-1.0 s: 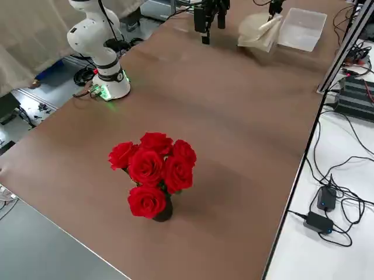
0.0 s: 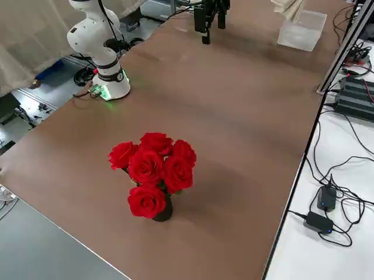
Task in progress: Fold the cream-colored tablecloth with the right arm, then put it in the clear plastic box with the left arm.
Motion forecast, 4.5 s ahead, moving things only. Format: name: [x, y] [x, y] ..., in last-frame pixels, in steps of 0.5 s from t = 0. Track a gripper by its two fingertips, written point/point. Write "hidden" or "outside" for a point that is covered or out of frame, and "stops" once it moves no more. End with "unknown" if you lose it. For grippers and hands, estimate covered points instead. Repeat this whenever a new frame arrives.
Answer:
cream-colored tablecloth: [287, 2] [291, 10] [295, 17] [299, 24] [303, 28] stops
robot's left gripper: outside [306, 1]/[308, 1] [306, 14]/[308, 14] [306, 17]/[309, 17] [304, 16]/[315, 14] outside outside outside outside outside

